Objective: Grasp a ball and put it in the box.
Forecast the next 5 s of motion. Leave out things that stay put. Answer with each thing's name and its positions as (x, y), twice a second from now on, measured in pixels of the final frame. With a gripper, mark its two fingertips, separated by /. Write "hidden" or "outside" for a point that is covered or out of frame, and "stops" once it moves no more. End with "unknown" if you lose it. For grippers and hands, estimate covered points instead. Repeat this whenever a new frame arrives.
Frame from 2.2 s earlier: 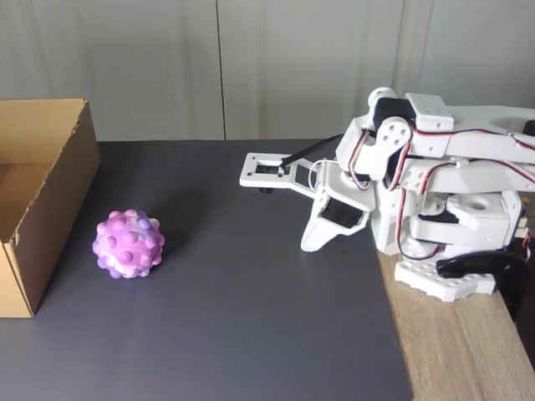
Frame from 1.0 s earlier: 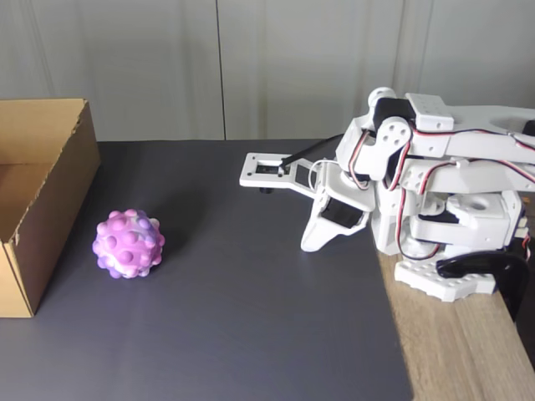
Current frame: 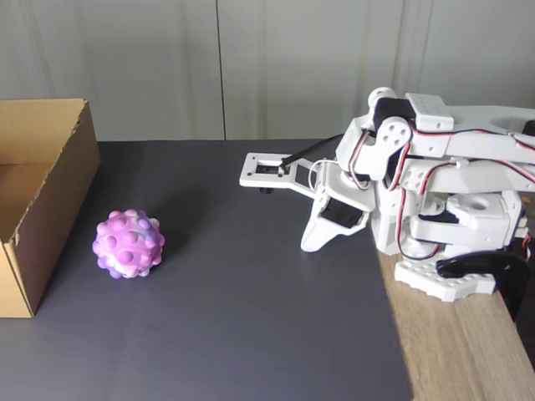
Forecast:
gripper: (187, 149)/(187, 149) (187, 149)/(187, 149) (187, 149)/(187, 149) (187, 149)/(187, 149) (183, 143)/(183, 143) (161, 81)/(161, 82) (46, 6)/(46, 6) outside/(0, 24) outside/(23, 98) (2, 73)/(45, 146) (8, 112)/(56, 181)

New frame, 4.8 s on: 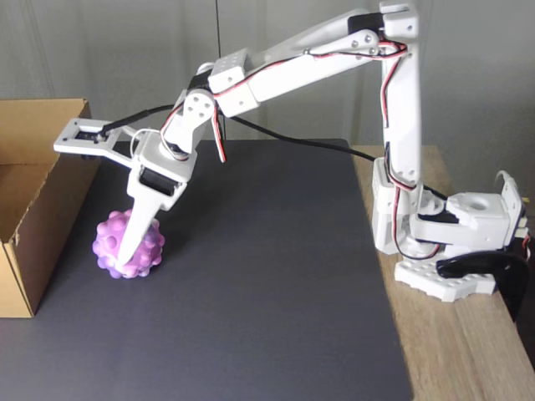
pink and purple bumpy ball: (129, 243) (127, 243) (120, 238) (125, 210) (107, 126) (53, 47) (10, 56) (0, 92) (0, 123) (0, 186) (0, 161)
gripper: (6, 98)/(54, 171) (5, 124)/(49, 186) outside/(15, 164) outside/(12, 128) outside/(0, 6) outside outside outside outside outside outside

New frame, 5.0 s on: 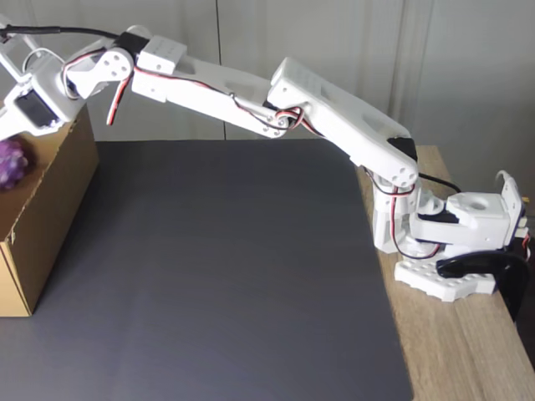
gripper: outside outside outside outside outside outside outside outside/(130, 0) (186, 3)/(186, 3) (184, 34)/(184, 34) (179, 103)/(179, 103)

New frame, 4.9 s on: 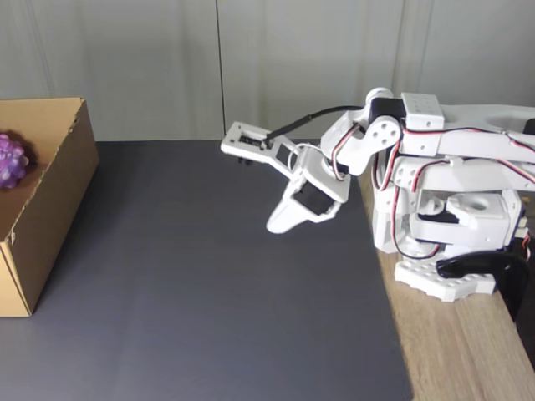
gripper: (179, 89)/(179, 89) (184, 145)/(184, 145) (185, 154)/(185, 154) stops

